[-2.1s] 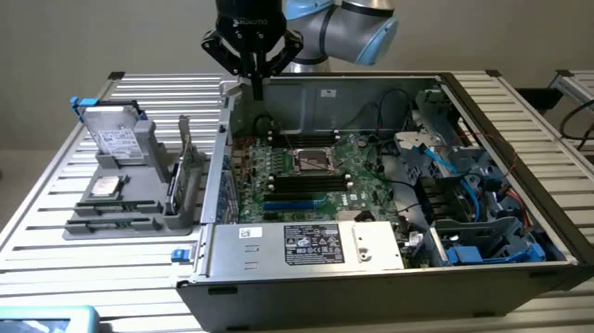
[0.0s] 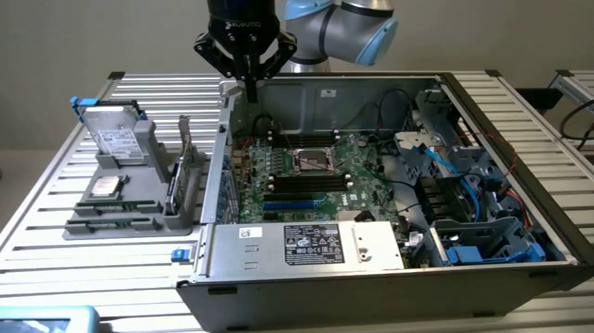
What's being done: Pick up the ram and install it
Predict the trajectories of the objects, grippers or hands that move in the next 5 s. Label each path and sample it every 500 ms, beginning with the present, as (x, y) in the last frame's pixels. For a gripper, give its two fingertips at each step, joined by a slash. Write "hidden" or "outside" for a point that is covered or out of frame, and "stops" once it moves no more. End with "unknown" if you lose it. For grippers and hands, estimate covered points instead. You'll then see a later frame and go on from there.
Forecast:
gripper: (252, 100)/(252, 100) (246, 105)/(246, 105) (233, 110)/(232, 110) (218, 114)/(218, 114) (202, 117)/(202, 117) (186, 120)/(186, 120) (170, 124)/(170, 124) (154, 128)/(154, 128) (139, 132)/(138, 132) (122, 136)/(122, 136) (107, 138)/(106, 138)

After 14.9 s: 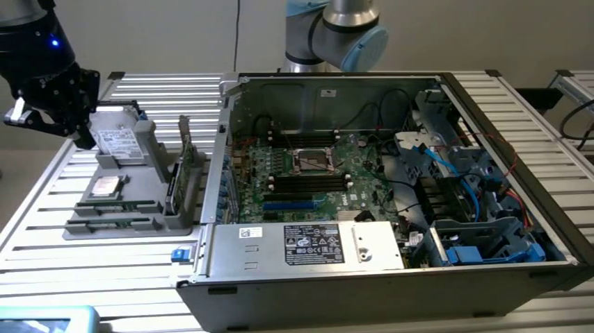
gripper: (86, 146)/(86, 146) (86, 146)/(86, 147) (87, 147)/(86, 147) (87, 147)/(87, 147) (87, 147)/(87, 147) (89, 144)/(85, 150) (91, 146)/(85, 156) (91, 155)/(85, 165) (91, 165)/(85, 175) (93, 170)/(87, 180) (95, 175)/(89, 185)

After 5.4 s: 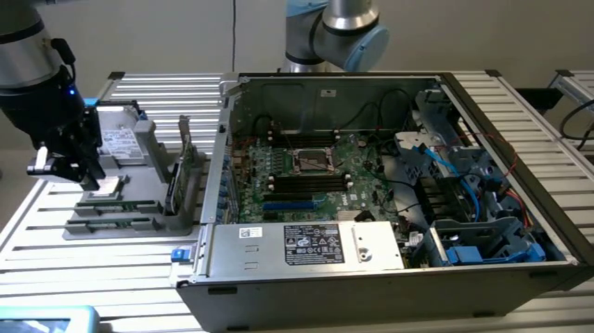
gripper: (97, 179)/(91, 189) (100, 182)/(93, 196) (102, 187)/(95, 202) (108, 191)/(100, 206) (110, 194)/(103, 209) (112, 198)/(106, 212) (114, 201)/(108, 215) (116, 204)/(110, 219) (118, 208)/(112, 222) (120, 211)/(115, 225) (122, 213)/(116, 228)

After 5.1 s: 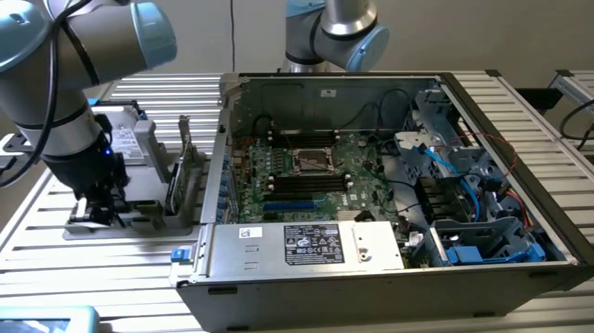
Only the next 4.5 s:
green RAM module: (111, 224) (111, 224) (111, 224) (111, 224) (108, 220) (101, 211) (94, 203) (88, 194) (86, 185) (86, 175)
gripper: (122, 214)/(116, 228) (123, 215)/(117, 229) (123, 217)/(118, 230) (121, 222)/(120, 225) (117, 217)/(116, 219) (111, 209)/(110, 211) (105, 201)/(104, 203) (100, 192)/(99, 194) (100, 183)/(99, 185) (102, 172)/(101, 174)

